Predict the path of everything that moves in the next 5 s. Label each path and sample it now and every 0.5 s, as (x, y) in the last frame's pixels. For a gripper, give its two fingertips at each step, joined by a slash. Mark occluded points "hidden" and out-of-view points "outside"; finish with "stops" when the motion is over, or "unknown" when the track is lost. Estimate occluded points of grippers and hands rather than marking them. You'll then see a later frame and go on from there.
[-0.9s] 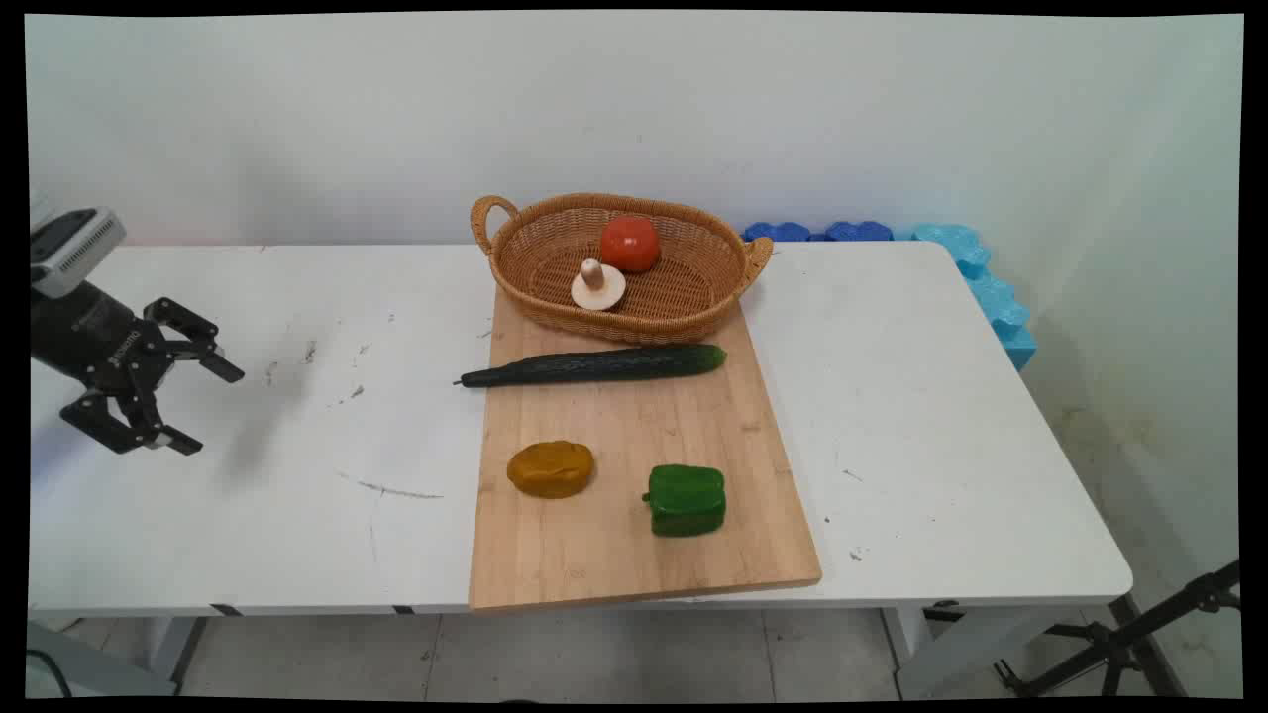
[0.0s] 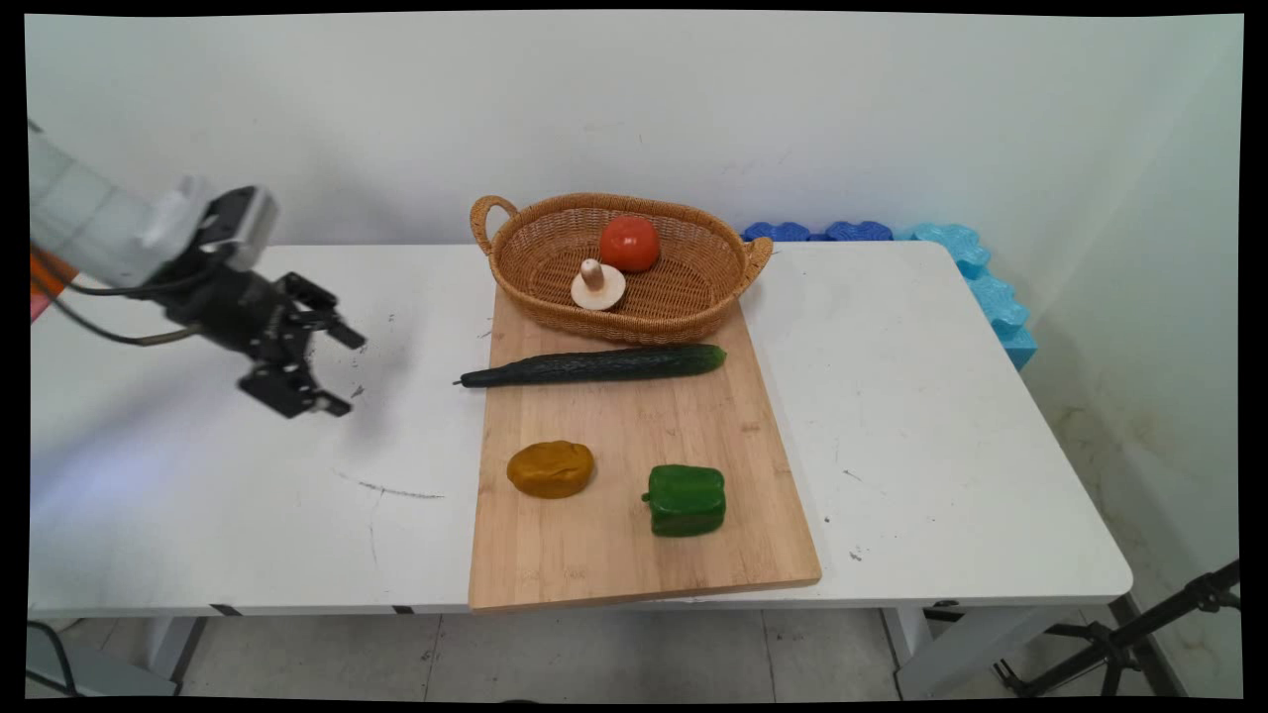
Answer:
dark green cucumber: (596, 364) (596, 364) (596, 364) (596, 364) (596, 364) (596, 370) (606, 371) (615, 363) (612, 303) (594, 246) (589, 234)
black robot gripper: (363, 343)/(347, 410) (446, 333)/(443, 399) (517, 335)/(521, 396) (550, 338)/(560, 398) (565, 343)/(575, 400) (572, 359)/(578, 389) (580, 362)/(584, 389) (584, 349)/(588, 380) (578, 289)/(583, 321) (564, 232)/(566, 261) (563, 219)/(566, 248)

